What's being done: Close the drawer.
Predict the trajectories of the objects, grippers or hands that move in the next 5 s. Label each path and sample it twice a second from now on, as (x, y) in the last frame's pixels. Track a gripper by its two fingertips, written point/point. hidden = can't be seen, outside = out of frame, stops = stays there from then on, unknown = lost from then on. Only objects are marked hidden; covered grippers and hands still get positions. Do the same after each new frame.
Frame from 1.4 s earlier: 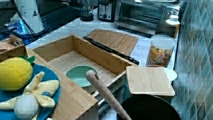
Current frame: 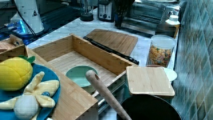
wooden drawer with black handle: (84, 67) (84, 67) (84, 67) (84, 67) (84, 67) (80, 70) (73, 74) (61, 81) (45, 90) (40, 94) (37, 96)
green bowl: (82, 79) (82, 79) (82, 79) (82, 79) (82, 79) (77, 81) (69, 86) hidden hidden hidden hidden
black robot gripper: (117, 28)/(119, 28) (114, 38)/(117, 39) (113, 47)/(116, 48) (114, 52)/(117, 53) (112, 53)/(115, 54) (108, 54)/(111, 55) (103, 57)/(106, 58) (93, 62)/(96, 64) (78, 70)/(82, 72) (74, 72)/(78, 74) (72, 74)/(75, 76)

